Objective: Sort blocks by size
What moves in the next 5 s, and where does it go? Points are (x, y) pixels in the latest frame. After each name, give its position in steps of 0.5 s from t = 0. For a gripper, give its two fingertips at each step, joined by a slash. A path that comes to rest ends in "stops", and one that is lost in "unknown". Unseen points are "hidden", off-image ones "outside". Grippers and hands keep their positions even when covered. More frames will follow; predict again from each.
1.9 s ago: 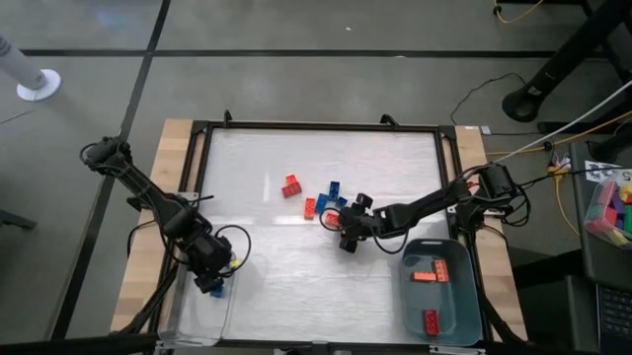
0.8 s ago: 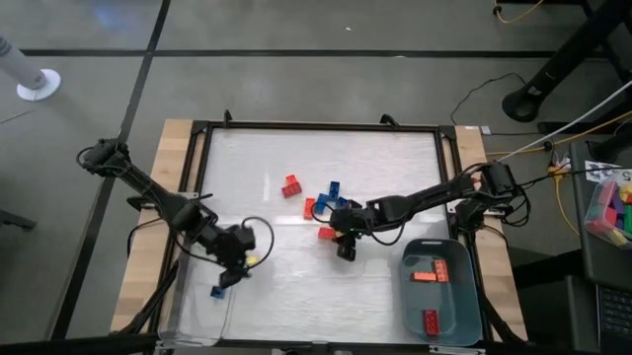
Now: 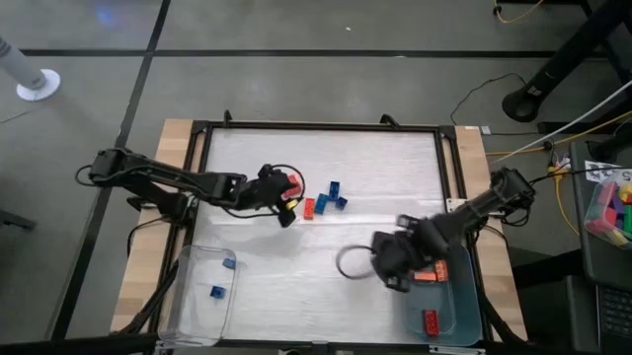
long orange brick: (387, 270) (434, 299) hidden hidden hidden hidden hidden (438, 298) stops
long red brick: (291, 189) hidden hidden hidden hidden (287, 202) (263, 237) (239, 272) (257, 262) (276, 252) (294, 242)
robot's left gripper: (297, 186)/(303, 197) (304, 182)/(310, 192) (294, 183)/(301, 192) (285, 184)/(292, 194) (286, 188)/(291, 197) (288, 200)/(291, 206) (277, 226)/(278, 233) (236, 265)/(235, 274) (258, 260)/(257, 269) (286, 247)/(285, 257) (294, 238)/(293, 247)
robot's right gripper: (391, 262)/(394, 251) (435, 285)/(439, 273) (440, 295)/(444, 282) (440, 295)/(444, 281) (438, 300)/(442, 286) (402, 275)/(406, 260) (372, 232)/(378, 219) (351, 219)/(356, 207) (336, 230)/(337, 217) (310, 246)/(308, 231) (304, 249)/(302, 234)

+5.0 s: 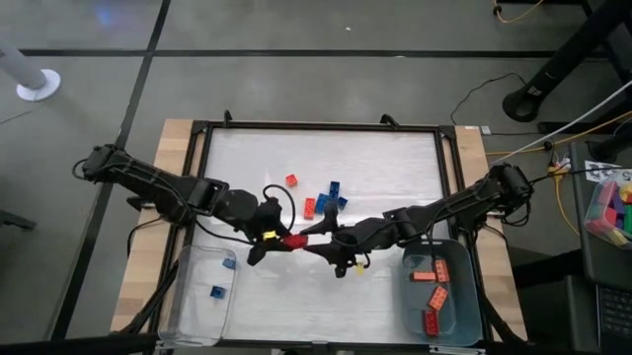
long red brick: (294, 242) (296, 239) (297, 236) (298, 228) (300, 224) (313, 241) (345, 248) (394, 279) (403, 284) (413, 290) (414, 291)
robot's left gripper: (294, 238)/(293, 247) (297, 233)/(296, 242) (297, 232)/(295, 241) (296, 225)/(295, 234) (300, 215)/(300, 224) (297, 209)/(298, 223) (296, 178)/(301, 192) (296, 167)/(303, 179) (294, 168)/(301, 179) (291, 173)/(298, 184) (289, 178)/(294, 186)
robot's right gripper: (304, 249)/(302, 234) (302, 245)/(299, 233) (301, 241)/(299, 233) (306, 233)/(304, 226) (308, 232)/(307, 224) (313, 240)/(311, 233) (348, 252)/(346, 244) (401, 284)/(401, 277) (426, 291)/(428, 283) (426, 296)/(431, 282) (419, 290)/(424, 278)

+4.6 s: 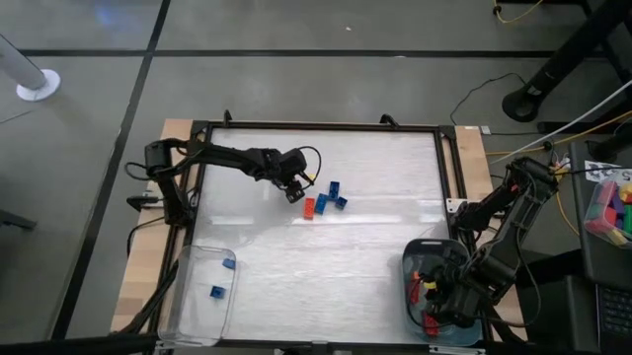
small orange brick: hidden hidden hidden (246, 244) (222, 265) hidden hidden (200, 276) stops
small blue brick: (341, 203) (341, 203) (341, 203) (341, 203) (341, 203) hidden hidden hidden hidden (266, 239) (253, 245)
robot's left gripper: (291, 174)/(297, 185) (289, 179)/(292, 185) (292, 194)/(294, 199) (245, 244)/(244, 251) (209, 265)/(210, 274) (206, 261)/(207, 275) (206, 261)/(207, 275) (211, 258)/(211, 272) (218, 257)/(216, 272) (219, 246)/(217, 260) (221, 221)/(220, 234)
robot's right gripper: (426, 296)/(431, 282) (416, 287)/(420, 276) (387, 265)/(390, 253) (355, 210)/(361, 202) (342, 200)/(348, 193) (334, 200)/(342, 191) (338, 205)/(347, 193) (341, 208)/(345, 201) (321, 228)/(324, 222) (272, 240)/(272, 231) (234, 255)/(233, 245)

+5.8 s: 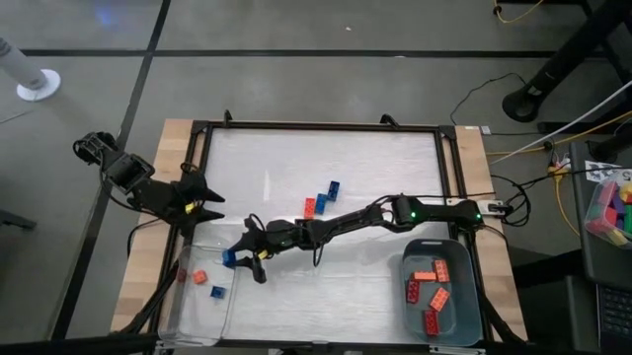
small blue brick: (229, 257) (210, 285) stops
small blue brick: (217, 292) (212, 311) stops
robot's left gripper: (226, 200)/(226, 214) (226, 200)/(226, 214) (234, 201)/(237, 216) (269, 199)/(277, 210) (301, 200)/(310, 209) (306, 202)/(315, 211) (306, 202)/(315, 211) (305, 202)/(314, 212) (308, 201)/(317, 211) (302, 202)/(312, 211) (305, 208)/(315, 216)
robot's right gripper: (227, 263)/(226, 253) (227, 265)/(226, 250) (272, 237)/(271, 222) (331, 198)/(333, 182) (365, 192)/(367, 176) (378, 199)/(381, 185) (377, 210)/(379, 197) stops

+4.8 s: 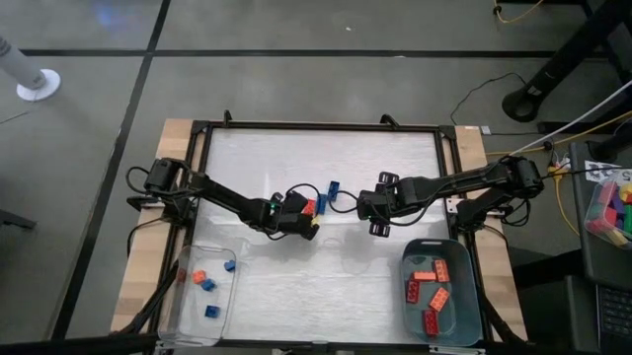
long orange brick: (307, 209) (306, 208) (310, 209) (315, 216) (319, 224) (322, 229) (333, 230) (358, 237) (383, 259) (407, 281) (423, 294)
robot's left gripper: (302, 205)/(312, 214) (303, 209)/(313, 217) (306, 210)/(310, 215) (311, 218)/(313, 223) (316, 226)/(318, 232) (320, 227)/(322, 232) (320, 227)/(323, 237) (321, 206)/(326, 218) (329, 194)/(333, 205) (327, 188)/(332, 198) (328, 186)/(333, 196)
robot's right gripper: (373, 211)/(376, 197) (371, 214)/(374, 201) (366, 214)/(369, 201) (342, 227)/(342, 212) (327, 231)/(325, 216) (322, 234)/(321, 222) (329, 235)/(328, 229) (365, 244)/(365, 238) (414, 267)/(416, 259) (430, 282)/(433, 273) (422, 282)/(424, 272)

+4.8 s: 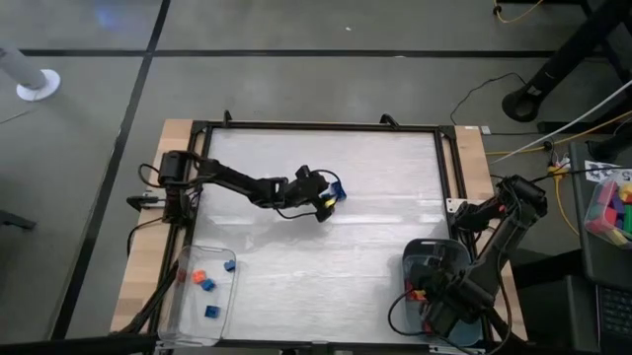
long blue brick: (328, 199) (326, 205) (324, 211) stops
robot's left gripper: (329, 185)/(334, 195) (327, 189)/(332, 198) (325, 203)/(330, 213) (319, 205)/(323, 216) (301, 199)/(304, 211) (295, 199)/(297, 211) (295, 199)/(297, 211) (295, 199)/(297, 211) (294, 199)/(297, 211) (274, 194)/(276, 205) (249, 197)/(251, 209)
robot's right gripper: (424, 280)/(426, 270) (407, 278)/(410, 267) (368, 241)/(373, 233) (346, 220)/(353, 215) (325, 222)/(331, 218) stops

